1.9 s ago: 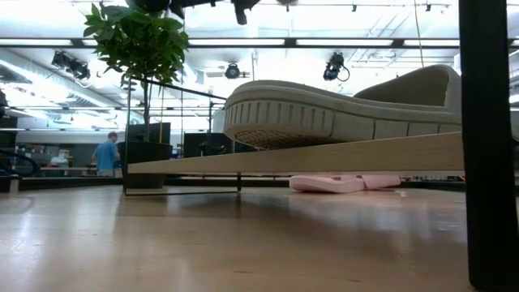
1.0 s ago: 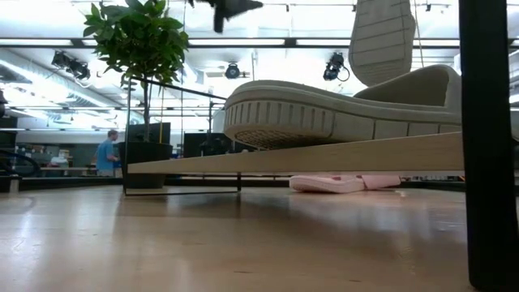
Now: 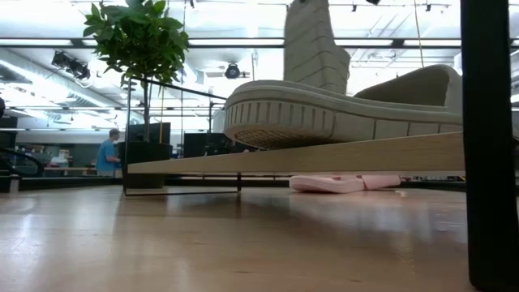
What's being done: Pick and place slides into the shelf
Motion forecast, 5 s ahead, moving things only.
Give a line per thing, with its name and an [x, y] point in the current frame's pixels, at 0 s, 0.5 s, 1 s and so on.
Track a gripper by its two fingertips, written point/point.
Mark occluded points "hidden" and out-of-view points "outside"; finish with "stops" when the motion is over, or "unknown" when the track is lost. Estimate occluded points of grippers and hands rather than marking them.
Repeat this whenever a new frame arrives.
beige slide sandal: [317, 69] [322, 79] [328, 90] [326, 95] [315, 99] [307, 110] [295, 115] [284, 120] [277, 129] stops
right gripper: [302, 2]/[318, 0] [292, 16]/[310, 9] [283, 29]/[302, 19] [271, 36]/[291, 24] [255, 43]/[275, 31] [236, 61]/[257, 51] [215, 68]/[242, 66] [195, 75]/[228, 82] [209, 42]/[243, 69] [306, 31]/[324, 40] [361, 68]/[376, 68]

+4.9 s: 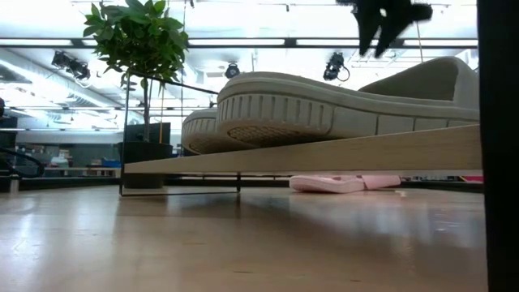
pink slide sandal: [328, 179] [328, 179] [328, 179] [328, 179] [328, 179] hidden [324, 75] [320, 42] [298, 26] [265, 76] [232, 103]
pink slide sandal: [369, 177] [369, 177] [369, 177] [369, 177] [369, 177] [403, 172] [412, 155] [393, 157] [319, 171] stops
right gripper: [362, 57]/[376, 58] [360, 111]/[376, 112] [332, 135]/[356, 136] [327, 157]/[345, 160] [328, 165]/[335, 168] [328, 124]/[333, 129] [327, 53]/[331, 58] [324, 23]/[329, 28] outside [260, 48]/[264, 54] [231, 77]/[236, 83]

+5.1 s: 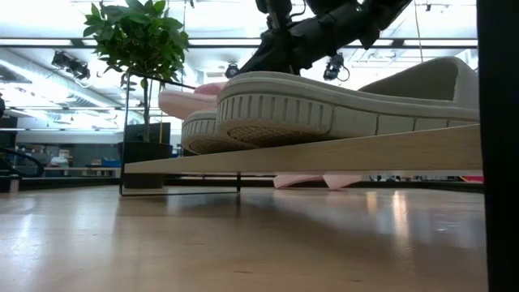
beige slide sandal: [277, 129] [277, 129] [278, 128] [281, 126] [286, 124] [292, 123] [300, 119] [303, 119] [305, 120] stops
beige slide sandal: [377, 105] [377, 105] [377, 105] [382, 104] [394, 102] [407, 100] [430, 94] [434, 94] [438, 94] [443, 93] [443, 93]
pink slide sandal: [225, 109] [192, 107] [176, 117] [182, 131] [181, 129] [181, 127] [179, 121] [181, 126] [183, 131] [185, 136] [184, 138]
wooden shelf with black metal frame: [320, 145] [320, 145] [320, 145] [321, 145] [324, 145] [330, 144] [338, 144] [341, 144] [344, 144] stops
right gripper: [225, 83]/[230, 88] [199, 79]/[204, 85] [190, 85]/[194, 92] [200, 98]/[204, 105] [200, 97]/[204, 104] [200, 97]/[204, 103] [200, 90]/[205, 97] [202, 89]/[216, 99] [204, 88]/[227, 102] [206, 87]/[238, 105] [237, 78]/[270, 90]

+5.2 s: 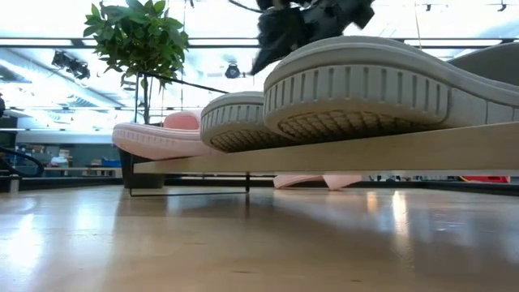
pink slide sandal: [319, 173] [319, 173] [319, 173] [319, 173] [319, 173] [319, 173] [322, 163] [325, 153] hidden [350, 63] [321, 63]
right gripper: [250, 75]/[282, 84] [326, 85]/[353, 90] [376, 97]/[398, 102] [381, 111]/[399, 120] [367, 127]/[381, 141] [354, 144]/[363, 162] [356, 130]/[364, 142] [359, 116]/[364, 122] [362, 68]/[367, 73] [358, 8]/[365, 11] [322, 13]/[329, 14]

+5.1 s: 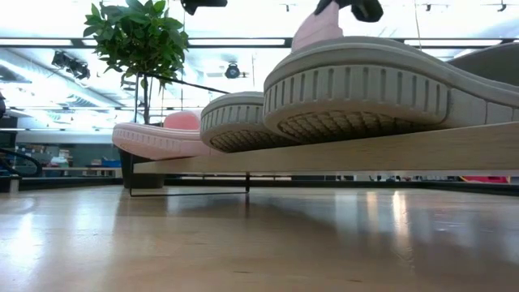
pink slide sandal: [315, 63] [294, 62] [297, 58] [300, 45] [297, 45] [299, 43] [301, 41] [301, 40] [291, 42] [293, 28] [283, 13]
left gripper: [227, 5]/[220, 0] outside outside outside outside outside outside outside [286, 5]/[281, 2] outside outside
right gripper: [315, 14]/[322, 15] [294, 12]/[302, 13] [295, 10]/[302, 11] outside outside outside outside outside outside outside outside

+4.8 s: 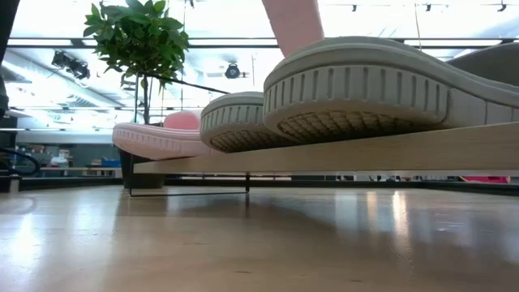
pink slide sandal: [294, 18] [268, 5] [251, 2] [237, 10] [224, 18] [213, 29] [204, 41] [195, 52] [189, 62] [180, 71] [171, 90]
left gripper: outside outside outside outside outside outside outside [150, 27]/[165, 14] [148, 39]/[161, 25] [140, 50]/[152, 37] [129, 78]/[141, 65]

